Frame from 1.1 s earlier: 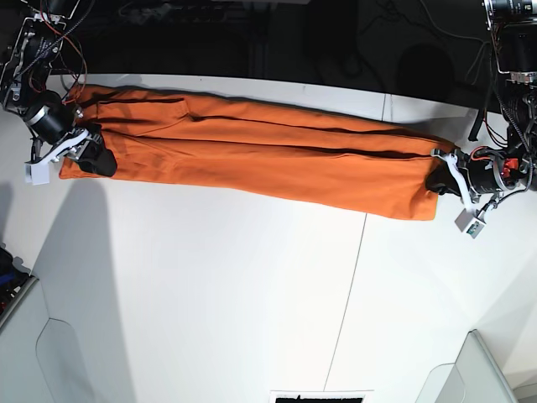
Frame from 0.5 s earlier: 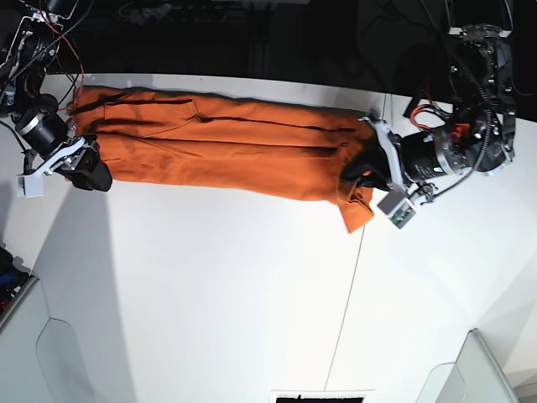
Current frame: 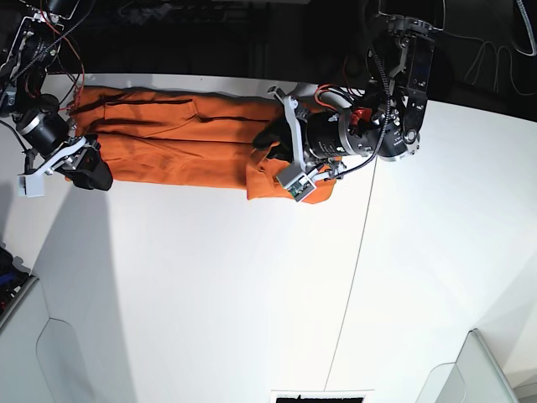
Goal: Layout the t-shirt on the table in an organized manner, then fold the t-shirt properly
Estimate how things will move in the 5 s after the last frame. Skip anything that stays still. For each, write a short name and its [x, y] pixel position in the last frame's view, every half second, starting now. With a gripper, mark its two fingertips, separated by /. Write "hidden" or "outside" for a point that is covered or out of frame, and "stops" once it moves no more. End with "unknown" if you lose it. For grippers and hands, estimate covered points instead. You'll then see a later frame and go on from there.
orange t-shirt: [207, 144] [206, 143] [194, 145] [181, 148] [175, 151] [187, 153] [201, 153] [205, 153] [205, 153] [207, 155] [227, 173]
robot's left gripper: [254, 152]/[248, 144] [232, 162]/[216, 143] [288, 188]/[271, 174] [330, 191]/[313, 177] [336, 162]/[320, 151] [278, 145]/[262, 129] [274, 145]/[258, 129] [308, 159]/[299, 152] [250, 137]/[248, 134] [194, 103]/[193, 99] [267, 163]/[265, 160]
robot's right gripper: [100, 194]/[88, 192] [47, 178]/[27, 172] [89, 155]/[70, 150] [115, 158]/[113, 157] [50, 182]/[48, 181] [162, 195]/[159, 196] [279, 165]/[253, 179] [228, 205]/[200, 216] [130, 244]/[129, 244] [168, 237]/[168, 237] [172, 204]/[171, 204]

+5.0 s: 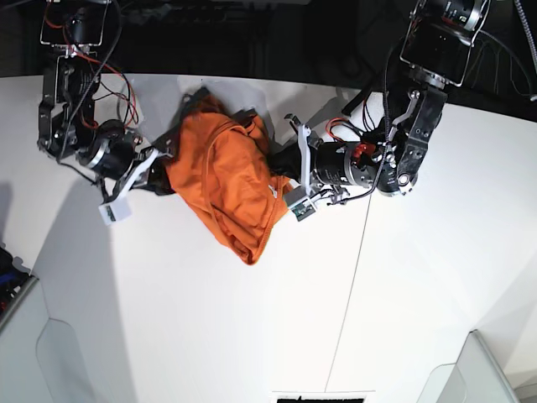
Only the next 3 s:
robot's left gripper: [267, 166]/[265, 164] [276, 213]/[274, 210] [257, 226]/[255, 223] [230, 180]/[228, 178] [260, 219]/[258, 215] [346, 117]/[343, 114] [360, 4]/[358, 3]
robot's right gripper: [174, 199]/[174, 199] [196, 172]/[195, 172] [113, 188]/[113, 188] [89, 189]/[89, 189] [59, 181]/[58, 181] [48, 104]/[48, 104] [123, 17]/[123, 17]

